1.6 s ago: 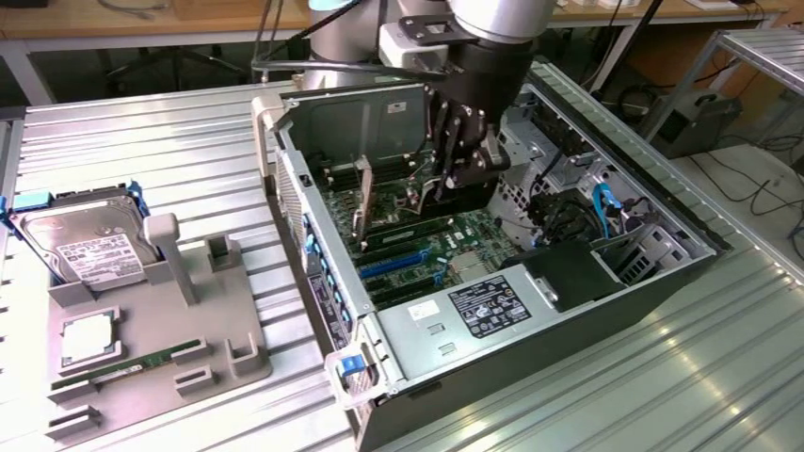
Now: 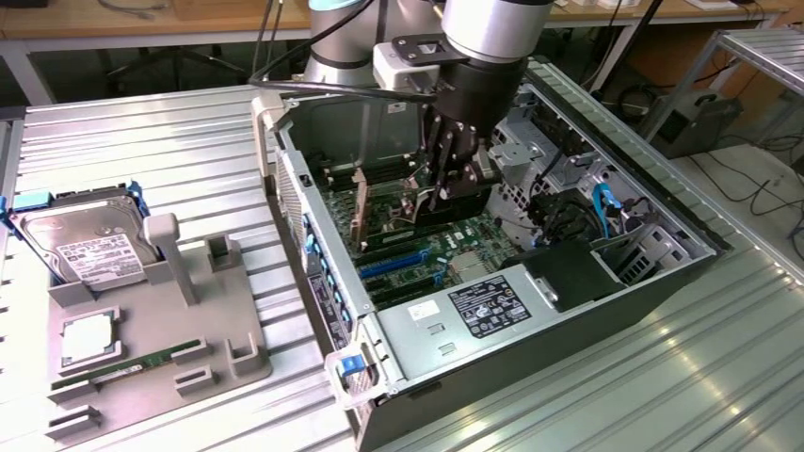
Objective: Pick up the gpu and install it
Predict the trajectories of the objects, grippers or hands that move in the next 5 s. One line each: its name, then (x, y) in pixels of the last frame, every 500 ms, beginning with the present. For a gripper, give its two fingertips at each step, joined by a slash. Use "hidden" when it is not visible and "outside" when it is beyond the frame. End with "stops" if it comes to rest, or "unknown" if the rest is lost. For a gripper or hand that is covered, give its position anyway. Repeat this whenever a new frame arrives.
graphics card with metal bracket: (423, 208) (422, 210) (418, 214) (410, 220) (403, 227) (399, 231) (395, 237) (393, 244) stops
gripper: (496, 195)/(501, 205) (494, 198)/(499, 208) (489, 205)/(494, 215) (483, 207)/(488, 217) (473, 217)/(478, 227) (470, 223)/(475, 233) (467, 228)/(472, 238) (464, 232)/(469, 242) (461, 236)/(466, 246) stops

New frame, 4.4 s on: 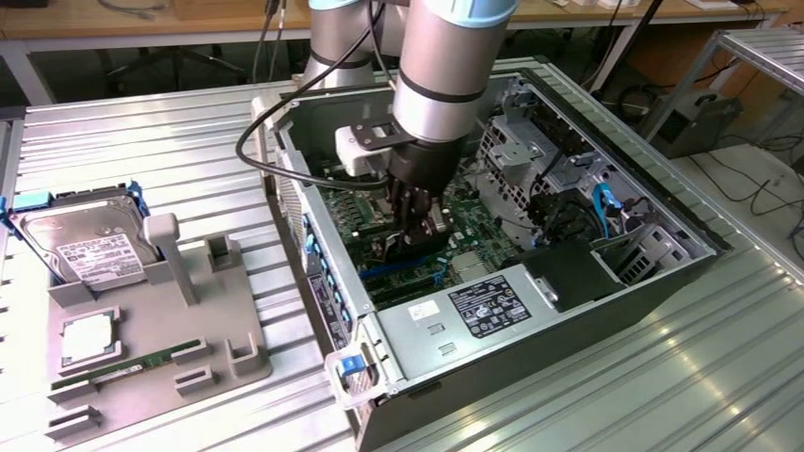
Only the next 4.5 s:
gripper: (460, 236)/(465, 246) (459, 236)/(463, 246) (458, 235)/(463, 244) (457, 237)/(461, 246) (456, 238)/(461, 247) (456, 237)/(461, 246) (457, 237)/(461, 247) (457, 240)/(462, 250) (457, 230)/(457, 230) (453, 234)/(453, 235)

